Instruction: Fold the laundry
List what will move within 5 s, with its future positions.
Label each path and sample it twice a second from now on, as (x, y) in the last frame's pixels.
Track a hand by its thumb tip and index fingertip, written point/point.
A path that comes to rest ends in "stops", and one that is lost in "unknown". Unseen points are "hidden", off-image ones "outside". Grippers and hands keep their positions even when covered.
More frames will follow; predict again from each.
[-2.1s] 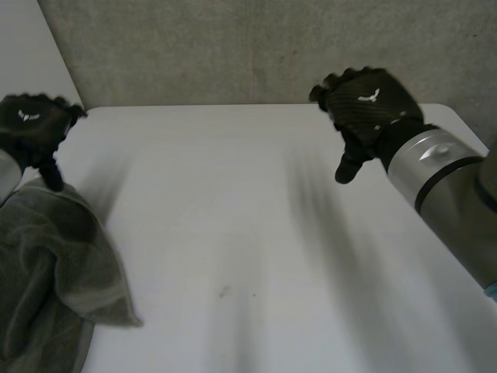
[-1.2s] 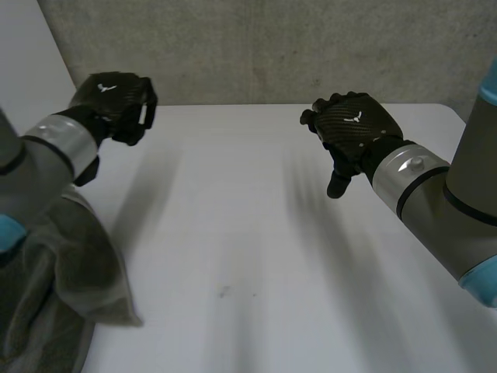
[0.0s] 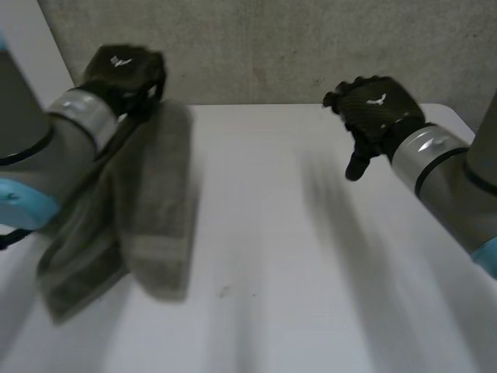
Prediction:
gray towel: (116, 214) (152, 217) (187, 220) (209, 222) (211, 223) (232, 239) (247, 220) (250, 225) (231, 190) (215, 182) (207, 258)
left robot hand: (149, 110)/(158, 99) (152, 151)/(166, 116) (156, 191)/(173, 132) (164, 202)/(186, 129) (179, 168)/(208, 98) (227, 181)/(237, 166) (155, 131)/(161, 118) (198, 214)/(229, 156) (183, 176)/(198, 140) (180, 175)/(182, 151) (206, 275)/(216, 226)
right robot hand: (351, 177)/(325, 104) (327, 208)/(311, 142) (302, 239)/(297, 180) (287, 238)/(285, 193) (286, 189)/(276, 168) (275, 167)/(262, 148) (283, 107)/(272, 89) (285, 122)/(273, 103) (287, 105)/(276, 87) (285, 112)/(274, 97) (274, 200)/(261, 183)

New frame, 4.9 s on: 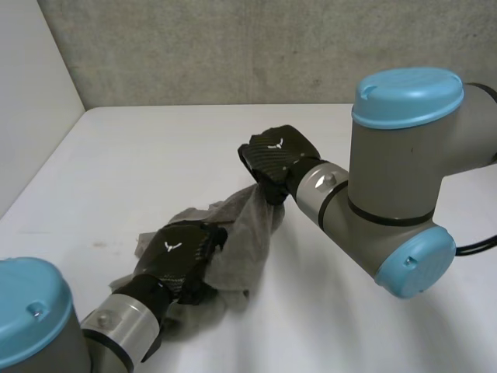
gray towel: (208, 258) (200, 260) (210, 272) (211, 259) (193, 222) (175, 184) (164, 164) (161, 154) (234, 170) (244, 187) (215, 49)
left robot hand: (211, 294)/(221, 249) (185, 200)/(199, 134) (205, 237)/(229, 189) (179, 169)/(189, 153) (153, 111)/(164, 96) (128, 54)/(139, 38) (103, 22)/(114, 6) (76, 9)/(86, 0) (109, 136)/(121, 117) (133, 188)/(146, 174) (100, 43)/(111, 39)
right robot hand: (271, 198)/(258, 181) (288, 207)/(276, 190) (289, 204)/(276, 186) (290, 194)/(277, 177) (267, 209)/(254, 182) (243, 225)/(231, 186) (223, 222)/(215, 178) (237, 176)/(229, 153) (331, 148)/(317, 126) (337, 192)/(323, 180) (340, 44)/(328, 41)

